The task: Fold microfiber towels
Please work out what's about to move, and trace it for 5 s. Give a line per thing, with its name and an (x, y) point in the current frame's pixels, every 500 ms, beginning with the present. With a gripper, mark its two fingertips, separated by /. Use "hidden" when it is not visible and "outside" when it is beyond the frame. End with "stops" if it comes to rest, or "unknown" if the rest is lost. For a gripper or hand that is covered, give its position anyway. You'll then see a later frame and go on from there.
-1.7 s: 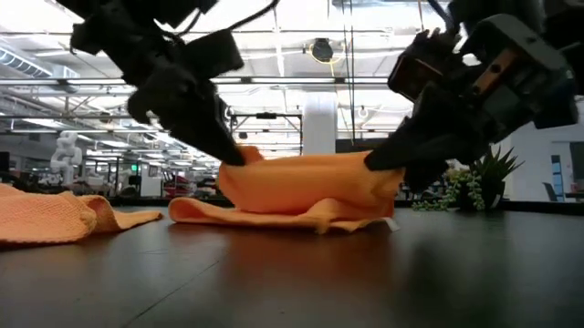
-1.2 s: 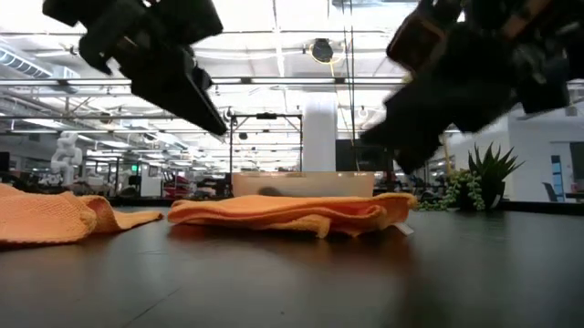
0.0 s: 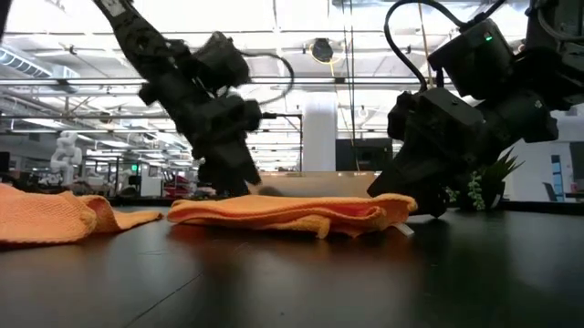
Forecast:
orange microfiber towel: (292, 213) (298, 212) (315, 182) (315, 140) (311, 152) (310, 169) (330, 185) stops
left gripper: (250, 202)/(259, 183) (258, 205)/(262, 198) (266, 142)/(268, 138) (266, 104)/(268, 101) (263, 123)/(265, 120) (265, 157)/(267, 153) (257, 156)/(266, 150) (248, 63)/(254, 54) outside outside outside
right gripper: (376, 204)/(368, 190) (388, 206)/(386, 197) (381, 144)/(379, 139) (363, 103)/(361, 99) (353, 129)/(351, 125) (359, 167)/(357, 160) (352, 170)/(350, 166) (370, 108)/(361, 104) (370, 88)/(364, 79) (368, 81)/(364, 70) (366, 75)/(362, 63)

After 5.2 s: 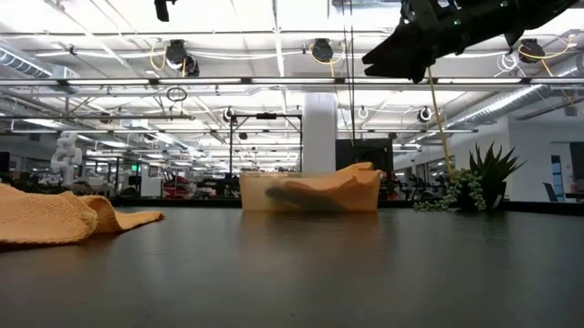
orange microfiber towel: (53, 217) (53, 217) (53, 217) (53, 217) (53, 217) (53, 217) (53, 217) (53, 217) (53, 220) (59, 213) (113, 192)
left gripper: outside outside (172, 66)/(179, 58) (113, 97)/(128, 99) (104, 95)/(113, 93) (57, 143)/(93, 162) (57, 175)/(117, 193) (56, 204)/(115, 212) (61, 231)/(111, 231) (115, 194)/(137, 192) (201, 126)/(209, 122)
right gripper: (365, 73)/(361, 60) (364, 70)/(362, 56) (364, 70)/(362, 56) (364, 70)/(362, 56) (364, 69)/(363, 55) (364, 69)/(363, 55) (364, 69)/(363, 55) (364, 69)/(363, 55) (364, 69)/(363, 55) (363, 68)/(363, 53) (342, 71)/(345, 51)

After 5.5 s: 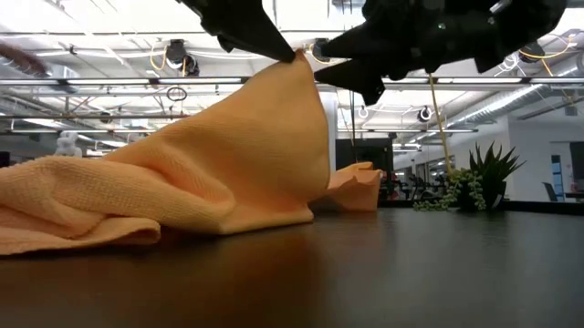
left gripper: (289, 62)/(295, 56) (290, 60)/(295, 54) (291, 58)/(296, 52) (285, 45)/(289, 35) (245, 47)/(249, 35) (172, 100)/(177, 93) (100, 149)/(108, 147) (45, 180)/(65, 179) (42, 190)/(62, 187) (42, 190)/(61, 188) (48, 188)/(66, 185)
right gripper: (314, 77)/(320, 50) (300, 62)/(302, 47) (292, 52)/(291, 45) stops

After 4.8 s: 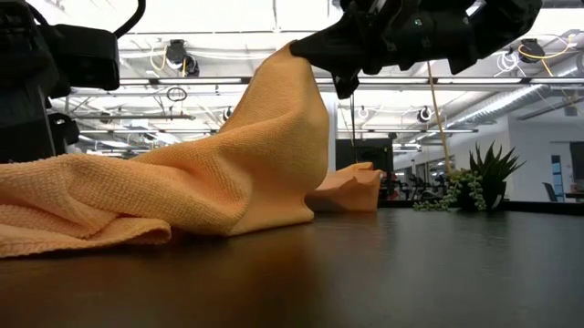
orange microfiber towel: (184, 173) (184, 173) (184, 172) (184, 172) (182, 172) (181, 172) (181, 172) (181, 172) (187, 167) (235, 126) (293, 113)
left gripper: (42, 191)/(60, 189) (57, 184)/(75, 179) (55, 179)/(69, 175) (38, 198)/(59, 192) (35, 208)/(60, 201) (50, 203)/(76, 195) (54, 205)/(77, 197) (53, 210)/(62, 206) (89, 162)/(97, 159) (178, 15)/(182, 11) outside
right gripper: (291, 52)/(290, 46) (291, 52)/(290, 46) (291, 48)/(290, 42) (291, 50)/(290, 43) (291, 50)/(290, 44) (291, 50)/(290, 44) (291, 51)/(290, 44) (291, 52)/(290, 46) (298, 15)/(297, 10) outside outside

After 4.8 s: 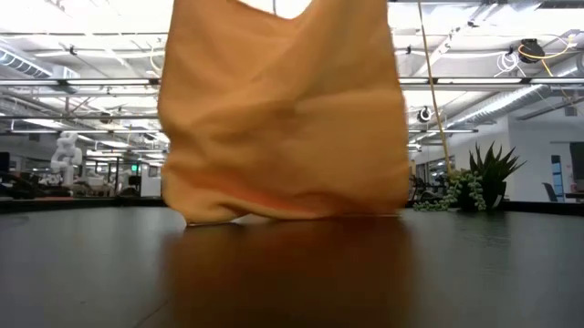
orange microfiber towel: (283, 114) (308, 111) (319, 98) (302, 106) (285, 114) (275, 119) (287, 114) (300, 109) (300, 100) (287, 137) (287, 175)
left gripper: outside outside outside outside outside outside outside outside outside (159, 28)/(163, 26) (174, 75)/(178, 71)
right gripper: outside outside outside outside outside outside outside outside outside (364, 15)/(362, 11) (370, 58)/(368, 52)

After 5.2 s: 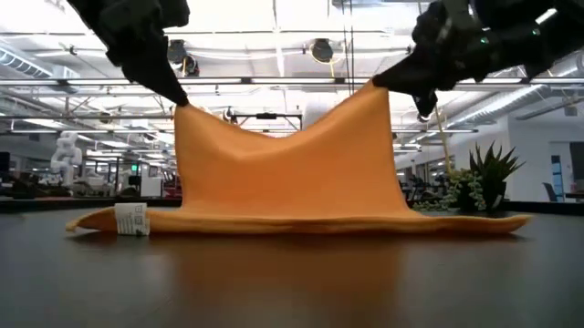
orange microfiber towel: (290, 182) (297, 181) (302, 176) (301, 183) (302, 207) (303, 219) stops
left gripper: (183, 106)/(188, 102) (166, 128)/(171, 124) (162, 119)/(167, 116) (146, 121)/(153, 118) (118, 131)/(125, 128) (151, 119)/(158, 114) (227, 96)/(232, 89) (258, 102)/(263, 91) (277, 113)/(283, 99) (297, 125)/(304, 108) (300, 129)/(308, 108)
right gripper: (374, 86)/(372, 79) (425, 79)/(422, 73) (444, 93)/(441, 87) (453, 121)/(450, 113) (484, 127)/(475, 116) (459, 133)/(453, 118) (390, 150)/(396, 131) (376, 153)/(383, 134) stops

